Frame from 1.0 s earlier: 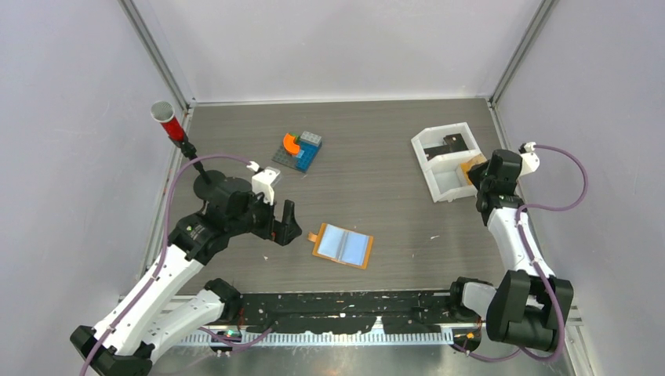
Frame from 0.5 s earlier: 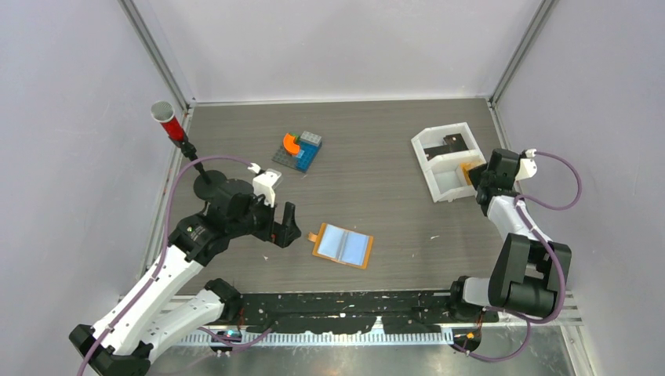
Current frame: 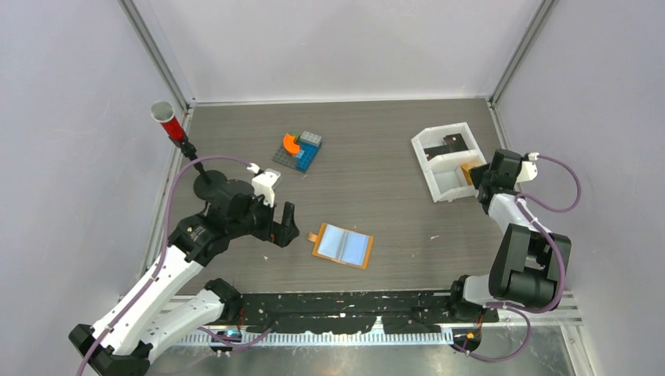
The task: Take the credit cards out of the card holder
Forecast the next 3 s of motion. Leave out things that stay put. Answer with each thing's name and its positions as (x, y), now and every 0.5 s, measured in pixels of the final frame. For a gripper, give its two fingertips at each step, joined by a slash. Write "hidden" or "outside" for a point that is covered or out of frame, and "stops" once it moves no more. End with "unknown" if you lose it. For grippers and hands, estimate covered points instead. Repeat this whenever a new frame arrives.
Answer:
robot's left gripper: (272, 219)/(299, 231) (269, 219)/(296, 231) (268, 219)/(295, 230) (267, 218)/(295, 230) (266, 212)/(294, 223) (264, 205)/(292, 213) (260, 204)/(288, 211)
robot's right gripper: (474, 169)/(475, 172) (475, 170)/(477, 174) (481, 171)/(483, 176) (484, 166)/(487, 172) (420, 161)/(446, 174) (397, 199)/(422, 199) (398, 202)/(421, 200)

